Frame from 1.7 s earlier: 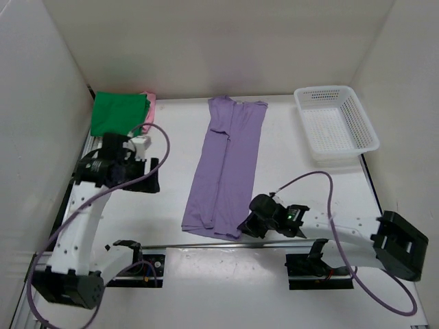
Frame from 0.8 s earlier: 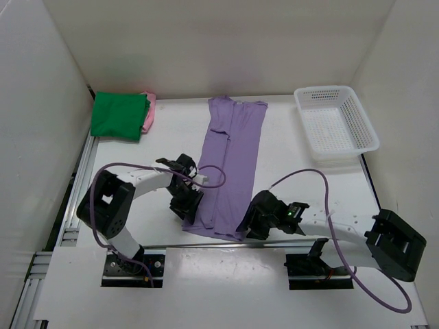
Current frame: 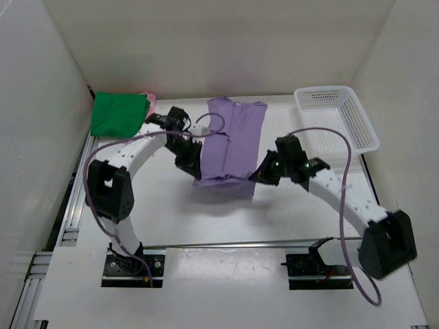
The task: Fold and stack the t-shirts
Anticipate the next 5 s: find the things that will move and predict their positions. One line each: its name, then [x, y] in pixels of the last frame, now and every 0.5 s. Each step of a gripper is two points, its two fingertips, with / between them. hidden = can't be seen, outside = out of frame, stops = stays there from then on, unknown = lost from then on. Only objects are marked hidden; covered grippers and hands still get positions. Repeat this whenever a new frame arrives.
purple t-shirt: [230, 149] [230, 145] [231, 142] [231, 142] [230, 146] [230, 167] [232, 185] stops
robot's left gripper: [201, 178]/[201, 178] [209, 150]/[209, 150] [184, 136]/[198, 136] [191, 171]/[204, 172] [203, 176]/[203, 176] [187, 204]/[197, 208] [203, 191]/[217, 210] [209, 193]/[217, 205] [207, 178]/[207, 178] [191, 160]/[209, 171] [191, 175]/[202, 178]
robot's right gripper: [250, 178]/[250, 178] [254, 145]/[254, 145] [254, 138]/[262, 144] [246, 178]/[256, 186] [249, 181]/[249, 181] [253, 211]/[253, 211] [255, 230]/[255, 230] [256, 230]/[256, 230] [256, 230]/[256, 230] [255, 229]/[259, 231] [263, 183]/[266, 184]

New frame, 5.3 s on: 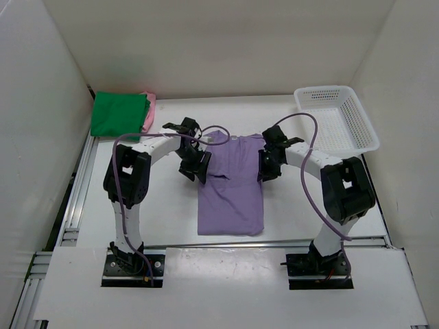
robot's left gripper: [195, 181]/[205, 183] [203, 184]/[205, 185] [205, 183]/[205, 183] [206, 184]/[206, 184] [206, 184]/[206, 184] [207, 185]/[207, 185] [207, 185]/[207, 185] [207, 184]/[207, 184] [207, 184]/[207, 184] [206, 180]/[206, 180] [191, 167]/[208, 174]
robot's right gripper: [258, 179]/[262, 180] [256, 181]/[260, 181] [257, 181]/[258, 181] [255, 178]/[258, 178] [260, 175]/[264, 175] [253, 181]/[258, 182] [254, 183]/[259, 183] [257, 185]/[260, 185] [261, 185]/[261, 185] [266, 187]/[266, 187] [260, 182]/[273, 184]

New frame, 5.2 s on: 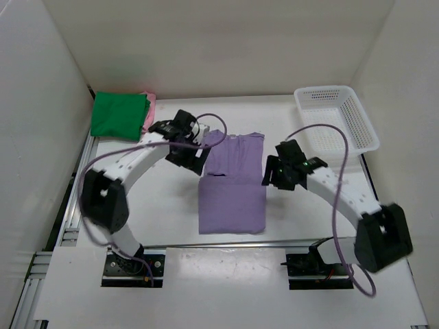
purple t-shirt: [233, 184] [233, 184] [233, 184] [233, 183] [234, 174] [233, 164] [232, 159] [230, 153] stops
robot's left gripper: [183, 167]/[201, 175] [191, 227]/[204, 237] [201, 237]/[211, 242] [207, 233]/[207, 233] [200, 215]/[200, 215] [199, 164]/[199, 164] [200, 144]/[200, 144] [199, 132]/[199, 132] [188, 129]/[204, 133] [195, 131]/[205, 132] [205, 136]/[205, 136]
robot's right gripper: [263, 184]/[277, 187] [255, 222]/[268, 227] [257, 223]/[265, 227] [261, 226]/[262, 227] [261, 214]/[261, 214] [263, 164]/[263, 164] [261, 145]/[261, 145] [257, 133]/[257, 133] [261, 126]/[268, 132] [248, 122]/[257, 126] [246, 127]/[253, 130]

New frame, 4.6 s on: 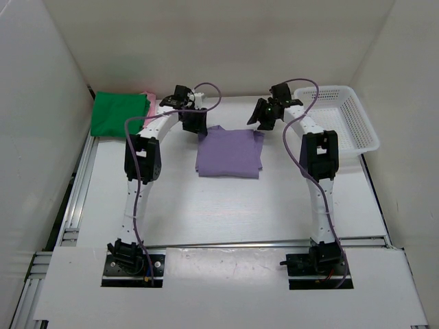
purple t-shirt: [230, 153] [229, 153] [226, 152] [228, 147] [233, 147] [235, 147] [231, 147] [225, 147] [210, 149] [202, 152] [201, 154]
robot's left gripper: [198, 133]/[207, 134] [205, 136]/[205, 136] [201, 131]/[201, 131] [207, 121]/[207, 121] [204, 121]/[216, 124] [195, 130]/[211, 133] [200, 143]/[214, 146] [184, 150]/[199, 151] [171, 155]/[186, 154] [179, 147]/[190, 146] [188, 151]/[188, 151]
robot's right gripper: [248, 123]/[257, 128] [245, 128]/[250, 130] [247, 132]/[247, 132] [254, 128]/[254, 128] [260, 126]/[263, 128] [267, 130]/[273, 133] [256, 149]/[266, 154] [249, 150]/[250, 150] [228, 155]/[228, 155] [227, 155]/[227, 155] [223, 153]/[231, 155]

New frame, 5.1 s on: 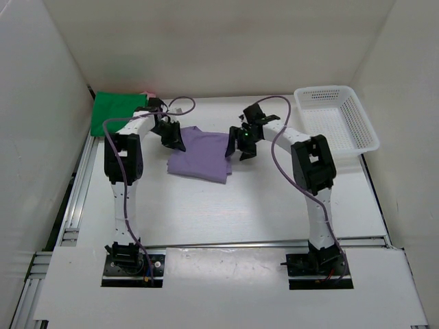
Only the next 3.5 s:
purple t-shirt: [200, 155] [184, 144] [162, 121] [140, 106] [128, 108] stops
robot's left gripper: [184, 150]/[184, 150] [165, 133]/[165, 133] [147, 97]/[147, 97] [124, 94]/[125, 94] [103, 101]/[110, 100] [81, 103]/[98, 97] [115, 122]/[138, 120] [105, 217]/[129, 219]
robot's right gripper: [227, 156]/[240, 159] [253, 153]/[270, 157] [259, 162]/[277, 166] [262, 164]/[280, 169] [262, 162]/[279, 165] [260, 158]/[278, 162] [265, 154]/[286, 158] [275, 181]/[297, 186]

